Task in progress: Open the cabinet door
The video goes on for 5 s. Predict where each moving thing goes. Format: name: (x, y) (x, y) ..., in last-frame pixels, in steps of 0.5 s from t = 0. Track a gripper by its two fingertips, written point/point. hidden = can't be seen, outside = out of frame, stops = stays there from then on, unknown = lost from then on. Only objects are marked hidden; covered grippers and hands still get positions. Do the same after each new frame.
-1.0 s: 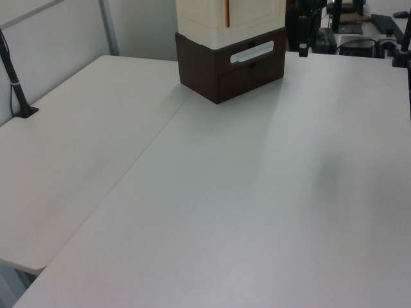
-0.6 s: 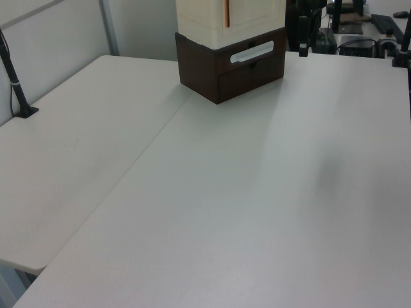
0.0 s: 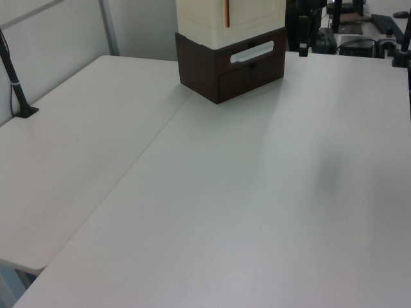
gripper: (312, 47)/(304, 57) (308, 45)/(300, 55) (272, 36)/(262, 46) (257, 21)/(243, 30) (252, 11)/(236, 18) (249, 4)/(231, 9) (244, 2)/(226, 7) (241, 4)/(224, 6) (238, 4)/(225, 6) (230, 6)/(226, 7) (229, 6)/(226, 6)

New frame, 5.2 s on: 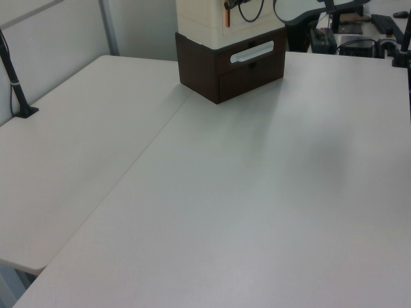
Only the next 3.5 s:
cream cabinet door with copper handle: (250, 12) (254, 13) (259, 14) (265, 16) (269, 16) (271, 17) stops
gripper: (230, 6)/(227, 7) (240, 11)/(236, 11) (256, 29)/(246, 31) (297, 24)/(283, 30) (320, 24)/(309, 29) (321, 32)/(314, 39) (314, 37)/(307, 47) (316, 36)/(308, 46)

